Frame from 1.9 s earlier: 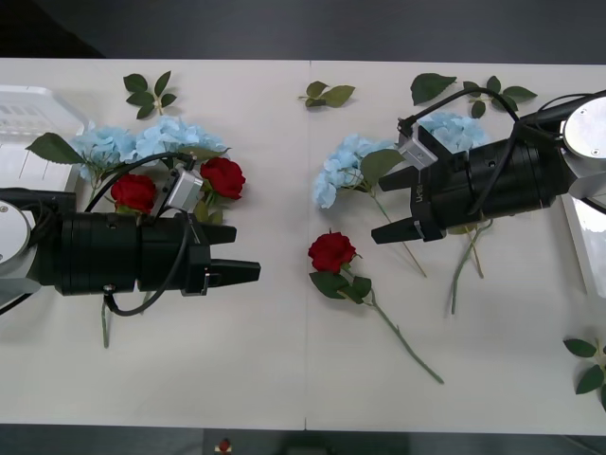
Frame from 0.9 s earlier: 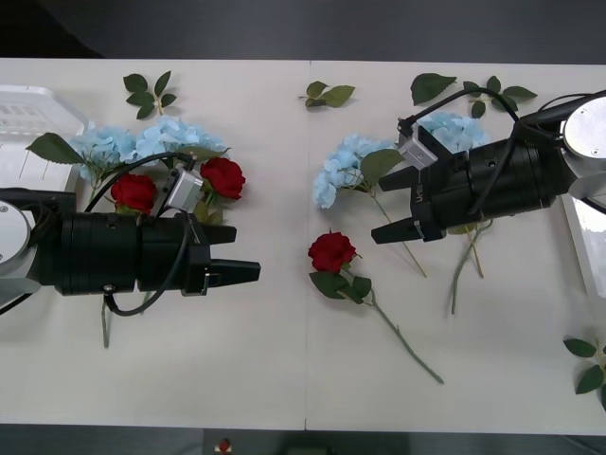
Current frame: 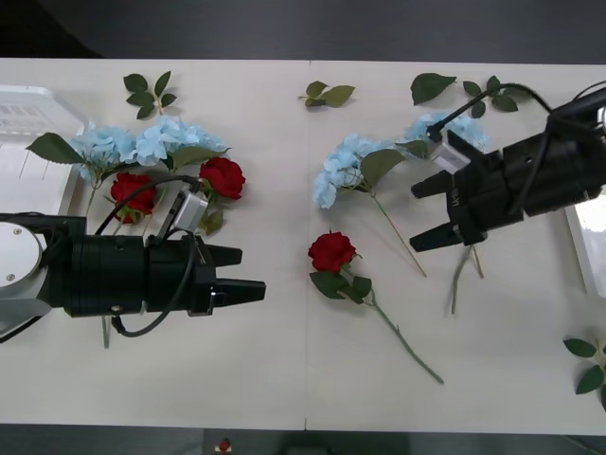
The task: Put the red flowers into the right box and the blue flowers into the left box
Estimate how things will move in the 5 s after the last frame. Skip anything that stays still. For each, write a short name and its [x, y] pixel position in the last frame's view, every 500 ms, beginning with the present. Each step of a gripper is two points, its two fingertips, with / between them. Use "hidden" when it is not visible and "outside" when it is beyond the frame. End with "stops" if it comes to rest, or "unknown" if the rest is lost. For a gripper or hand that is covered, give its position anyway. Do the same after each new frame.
blue hydrangea: [87, 185] [87, 185] [87, 185] [87, 185] [87, 185] [88, 185] [100, 181] [58, 106] hidden [21, 165] [21, 165]
red rose: [489, 222] [489, 222] [489, 222] [488, 222] [486, 222] [485, 227] [489, 227] [518, 206] [575, 153] hidden hidden
robot's left gripper: [262, 288]/[242, 258] [166, 215]/[143, 200] [72, 173]/[39, 147] [106, 194]/[72, 168] [110, 203]/[76, 178] [110, 207]/[88, 192] [110, 201]/[110, 201] [66, 122]/[65, 122] outside outside outside
robot's right gripper: [411, 241]/[412, 196] [503, 169]/[547, 197] [523, 167]/[566, 198] [493, 200]/[538, 223] [474, 204]/[517, 227] [482, 211]/[514, 229] [498, 218]/[498, 218] [501, 203]/[501, 204] outside outside outside

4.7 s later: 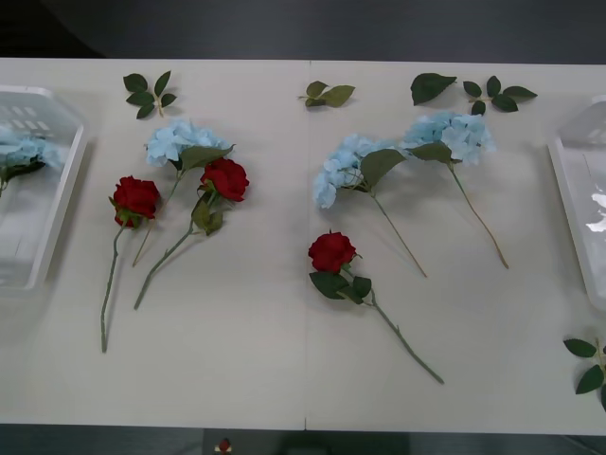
red rose: [128, 243] [128, 243] [128, 243] [128, 243] [127, 242] [126, 242] [128, 236] [104, 192] [188, 170] [245, 159] [287, 149]
blue hydrangea: [454, 173] [454, 173] [454, 173] [454, 173] [455, 173] [458, 171] [455, 164] [475, 89] [489, 101] [486, 136] [481, 169]
robot's left gripper: outside [19, 161]/outside [121, 231]/[83, 213] [136, 234]/[106, 226] [127, 216]/[94, 207] [138, 225]/[109, 217] [128, 218]/[127, 218] [99, 167]/[98, 167] [199, 145]/[199, 145] [285, 100]/[285, 100] [310, 90]/[310, 90]
robot's right gripper: outside outside [547, 158]/[601, 145] [482, 193]/[527, 171] [450, 207]/[492, 190] [461, 197]/[475, 191] [461, 194]/[461, 193] [466, 112]/[466, 112] [480, 150]/[480, 149] [483, 210]/[483, 210] [490, 225]/[496, 222]

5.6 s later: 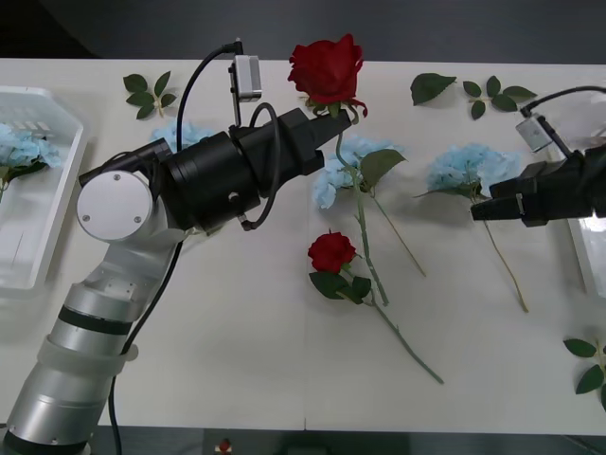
red rose: [339, 137] [338, 134] [338, 133] [337, 132] [335, 131] [338, 132] [410, 140] [508, 147] hidden hidden [603, 149]
robot's left gripper: [346, 115]/[346, 115] [345, 110]/[344, 110] [344, 110]/[344, 110] [344, 110]/[344, 110] [344, 110]/[344, 110] [328, 116]/[313, 121] [219, 184]/[201, 177] [132, 196]/[99, 184] [156, 181]/[118, 165] [183, 191]/[143, 176] [185, 194]/[155, 183]
robot's right gripper: [473, 211]/[489, 193] [473, 200]/[474, 179] [392, 242]/[402, 220] [328, 221]/[345, 198] [324, 197]/[325, 196] [326, 194]/[326, 194] [406, 195]/[407, 195] [592, 186]/[593, 186] outside outside outside

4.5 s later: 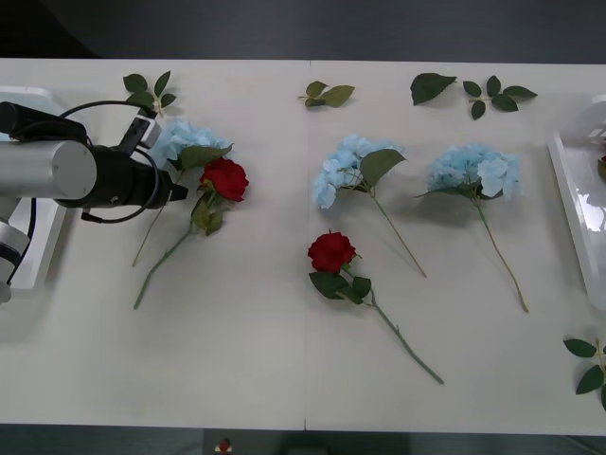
blue hydrangea: [475, 209] [475, 209] [475, 209] [475, 209] [475, 209] [474, 209] [469, 204] [451, 172] [396, 134] [342, 96] [304, 73]
blue hydrangea: [183, 176] [183, 176] [180, 175] [87, 91] [11, 23] hidden hidden hidden hidden hidden hidden
robot's left gripper: [183, 191]/[143, 176] [185, 194]/[155, 183] [173, 191]/[173, 191] [87, 115]/[87, 115] outside outside outside outside [39, 135]/outside [220, 180]/[187, 169] [268, 206]/[244, 180]
robot's right gripper: outside outside [510, 184]/[546, 185] [484, 224]/[526, 220] [465, 229]/[507, 221] [459, 225]/[490, 220] [477, 221]/[477, 221] [460, 162]/[461, 162] [418, 107]/[419, 107] [325, 80]/[325, 80] [268, 93]/[268, 93]

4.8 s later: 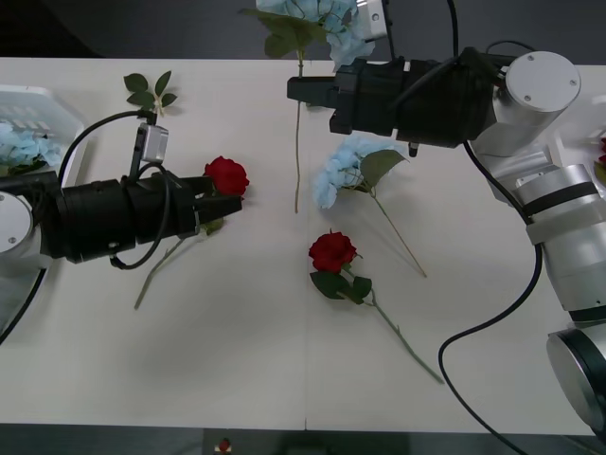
blue hydrangea: [309, 74] [298, 71] [295, 69] [295, 68] [244, 68] [158, 69] [49, 52] hidden hidden [34, 133] [35, 140]
blue hydrangea: [365, 193] [365, 193] [365, 193] [365, 193] [365, 193] [365, 193] [365, 193] [365, 193] [366, 194] [368, 193] [371, 175]
robot's left gripper: [239, 200]/[214, 183] [300, 196]/[274, 169] [302, 164]/[282, 146] [290, 151]/[290, 151] [287, 148]/[287, 147] [212, 133]/[212, 133] [26, 142]/[25, 142] outside outside outside outside
robot's right gripper: [287, 83]/[287, 83] [273, 79]/[273, 79] [273, 76]/[273, 76] [273, 75]/[273, 75] [277, 80]/[283, 75] [315, 95]/[329, 77] [396, 186]/[414, 158] [419, 204]/[445, 173] [374, 218]/[401, 188] [370, 218]/[397, 192] [388, 204]/[389, 203]

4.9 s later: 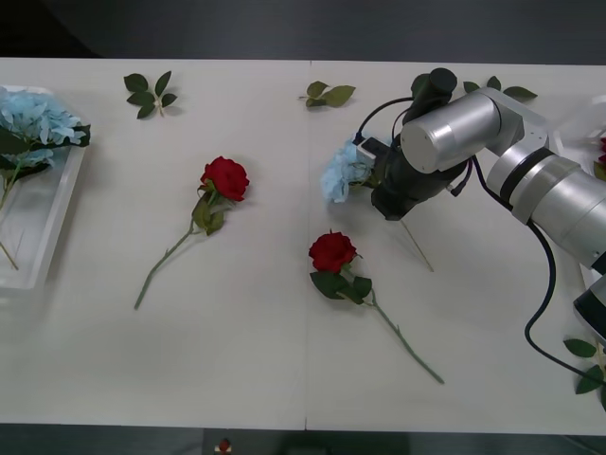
blue hydrangea: [374, 189] [360, 122] [342, 67] [308, 59] [280, 52] [281, 52] [254, 55] [121, 28] hidden hidden [9, 246]
robot's left gripper: outside [140, 169]/[109, 149] [215, 172]/[184, 160] [281, 170]/[253, 148] [309, 165]/[285, 142] [297, 151]/[297, 151] [279, 151]/[279, 151] [98, 133]/[98, 133] outside outside outside
robot's right gripper: [385, 207]/[392, 200] [369, 186]/[369, 186] [341, 87]/[341, 87] [278, 74]/[278, 74] [262, 63]/[262, 63] [262, 63]/[262, 62] [257, 73]/[269, 69] [282, 95]/[299, 85] [372, 206]/[394, 180] [395, 269]/[424, 232] [373, 304]/[403, 268]

